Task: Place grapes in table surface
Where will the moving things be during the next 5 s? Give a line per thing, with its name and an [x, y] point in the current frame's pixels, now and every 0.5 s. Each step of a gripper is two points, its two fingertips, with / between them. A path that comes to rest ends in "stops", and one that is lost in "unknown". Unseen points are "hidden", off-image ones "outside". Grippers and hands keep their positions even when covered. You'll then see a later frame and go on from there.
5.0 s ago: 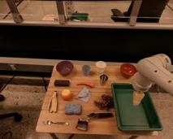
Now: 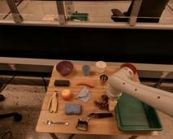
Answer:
robot's right gripper: [110, 107]/[105, 89] [111, 109]/[106, 91] [112, 109]/[107, 92] [111, 109]/[107, 92] [106, 108]/[101, 91] [106, 108]/[102, 91] [108, 109]/[104, 92] [108, 108]/[104, 92] [108, 108]/[105, 92] [105, 104]/[104, 96] [104, 99]/[104, 98]

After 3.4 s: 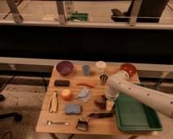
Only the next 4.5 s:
bunch of dark red grapes: [105, 102] [105, 102] [104, 103] [104, 103] [105, 101] [106, 97] [105, 92] [103, 93] [105, 95] [105, 97]
robot's right gripper: [107, 108]/[104, 92] [108, 108]/[105, 92] [106, 105]/[104, 95] [104, 100]/[104, 98] [104, 99]/[104, 98] [105, 93]/[105, 92] [103, 89]/[103, 87] [100, 90]/[100, 89] [102, 95]/[101, 88] [103, 103]/[100, 86]

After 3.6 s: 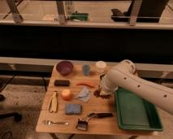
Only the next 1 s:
bunch of dark red grapes: [103, 93] [105, 95] [105, 98]
robot's right gripper: [101, 90]/[100, 89] [103, 97]/[101, 88] [103, 103]/[100, 85]

